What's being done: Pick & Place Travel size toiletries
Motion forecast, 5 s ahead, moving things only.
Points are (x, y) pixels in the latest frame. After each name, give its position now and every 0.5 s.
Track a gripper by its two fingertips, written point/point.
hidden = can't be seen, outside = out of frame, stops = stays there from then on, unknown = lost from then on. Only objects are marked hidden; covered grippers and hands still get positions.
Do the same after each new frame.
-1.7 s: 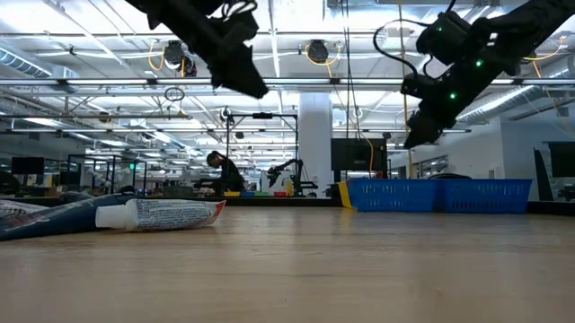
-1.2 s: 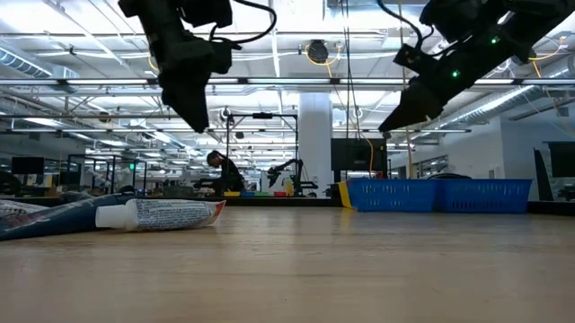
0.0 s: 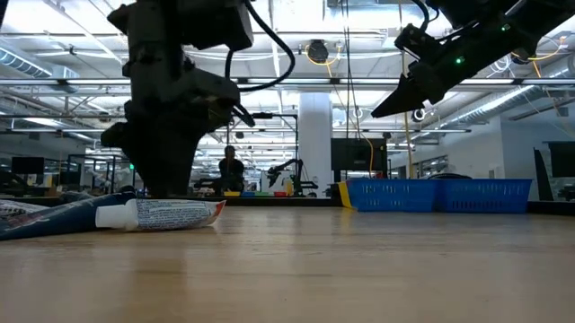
small silver-white tube: hidden hidden hidden hidden hidden hidden hidden hidden hidden (207, 207) (271, 119)
robot's left gripper: (163, 202)/(180, 197) (164, 224)/(182, 224) (177, 219)/(195, 218) (175, 216)/(194, 216) (170, 205)/(182, 207) (193, 184)/(190, 189) (207, 193)/(201, 197) (208, 201)/(201, 204) (204, 213)/(198, 216) (212, 211)/(210, 212) (295, 110)/(295, 110)

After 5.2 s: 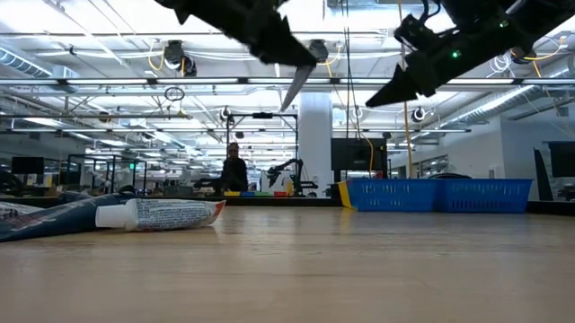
small silver-white tube: (297, 83) (326, 24) (326, 13) (326, 13) (325, 15) (323, 26) (324, 45) (347, 92) (370, 138) hidden hidden
robot's left gripper: (316, 64)/(317, 63) outside outside outside outside outside outside (257, 60)/(257, 51) (234, 81)/(236, 71) (223, 89)/(226, 77) (209, 105)/(214, 95)
robot's right gripper: (369, 101)/(371, 101) (344, 69)/(346, 71) (335, 45)/(333, 49) (331, 34)/(327, 39) (329, 36)/(329, 36) (329, 40)/(329, 40) (336, 84)/(336, 84) (379, 144)/(379, 144) (402, 160)/(402, 160) (402, 161)/(403, 160) (397, 160)/(399, 156)

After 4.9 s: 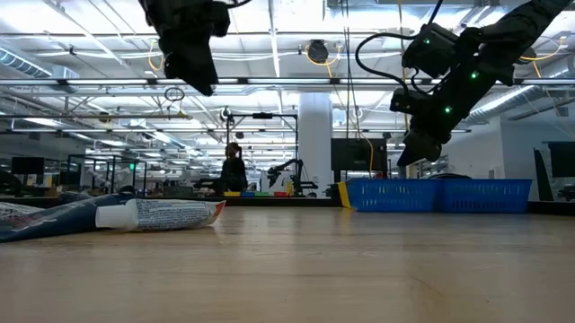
small white tube: (18, 212) (18, 212) (18, 212) (18, 212) (33, 211) (56, 211) stops
dark blue tube: (61, 220) (61, 220) (61, 220) (61, 220) (66, 219) (74, 219) stops
robot's left gripper: (214, 97)/(218, 86) (174, 151)/(187, 144) (149, 186)/(166, 181) (136, 216)/(155, 214) (142, 219)/(143, 219) (156, 209)/(156, 209) (146, 198)/(146, 198) (84, 196)/(96, 188) (57, 198)/(83, 184) (23, 199)/(49, 192) (23, 206)/(43, 204)
robot's right gripper: (401, 162)/(403, 158) (383, 148)/(386, 144) stops

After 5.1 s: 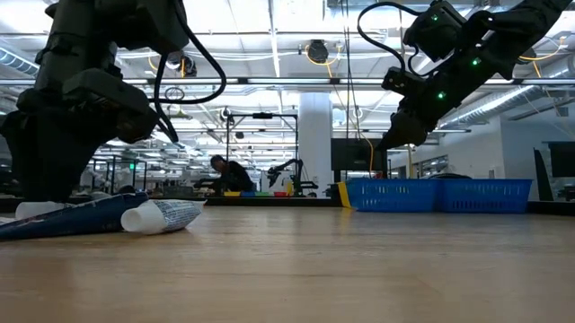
small white tube: (57, 211) (59, 211) (97, 195) (145, 175) (212, 137) (283, 95) (302, 76) (300, 77) (297, 77) (298, 80) (302, 86)
robot's left gripper: (24, 206)/(45, 205) (13, 214)/(32, 214) (19, 238)/(23, 238) (85, 202)/(87, 202) (233, 150)/(236, 149) (284, 119)/(286, 118) (296, 104)/(299, 103) (294, 105)/(297, 105) stops
robot's right gripper: (381, 146)/(384, 142) (381, 146)/(384, 142) (381, 146)/(384, 142) (380, 146)/(383, 142) (352, 117)/(353, 119) (339, 82)/(341, 88) (327, 67)/(331, 74) (309, 61)/(313, 69) (311, 52)/(315, 60) (306, 60)/(308, 62) (308, 65)/(308, 65)

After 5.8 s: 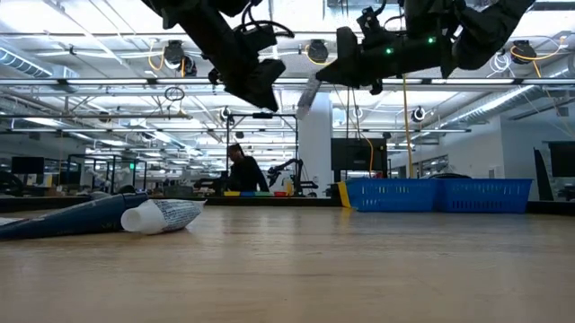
small white tube: (308, 96) (362, 128) (387, 143) hidden hidden hidden hidden hidden hidden hidden hidden
white and red toothpaste tube: (163, 217) (163, 217) (163, 217) (163, 217) (163, 217) (163, 217) (163, 217) (163, 217) (163, 217) (157, 213) (208, 189)
robot's left gripper: (267, 105)/(279, 108) (240, 126)/(250, 132) (243, 138)/(249, 136) (237, 140)/(241, 136) (234, 141)/(238, 135) (218, 145)/(226, 130) (205, 162)/(223, 144) (179, 206)/(206, 197) (178, 217)/(210, 207) (175, 233)/(200, 229) (239, 199)/(241, 199)
robot's right gripper: (321, 78)/(321, 78) (367, 108)/(367, 108) (389, 127)/(389, 127) (396, 137)/(396, 136) (392, 140)/(396, 135) (375, 131)/(380, 127) (375, 129)/(379, 125) (387, 148)/(391, 144) (382, 142)/(387, 139) stops

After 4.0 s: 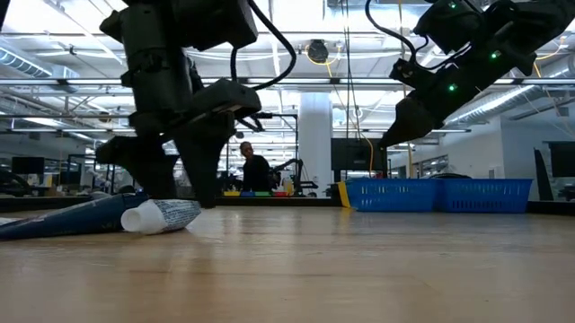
white and red toothpaste tube: (163, 217) (157, 213) (208, 189) (271, 128) (322, 78) (337, 69) (345, 61) (342, 64) (337, 71) (340, 95) (350, 118)
robot's left gripper: (178, 217)/(210, 207) (175, 233)/(200, 229) (239, 199)/(241, 199) (326, 115)/(326, 115) (352, 73)/(352, 73) (366, 58)/(367, 56) (372, 51)/(373, 49) (368, 56)/(369, 54) (364, 61)/(366, 58) (339, 95)/(349, 72) (285, 101)/(293, 84)
robot's right gripper: (382, 142)/(387, 139) (382, 142)/(386, 139) (381, 142)/(386, 140) (369, 128)/(368, 130) (375, 85)/(366, 93) (384, 47)/(370, 57) (381, 37)/(369, 45) (365, 57)/(365, 57) (365, 58)/(365, 58) (363, 73)/(363, 73) (378, 105)/(378, 105)

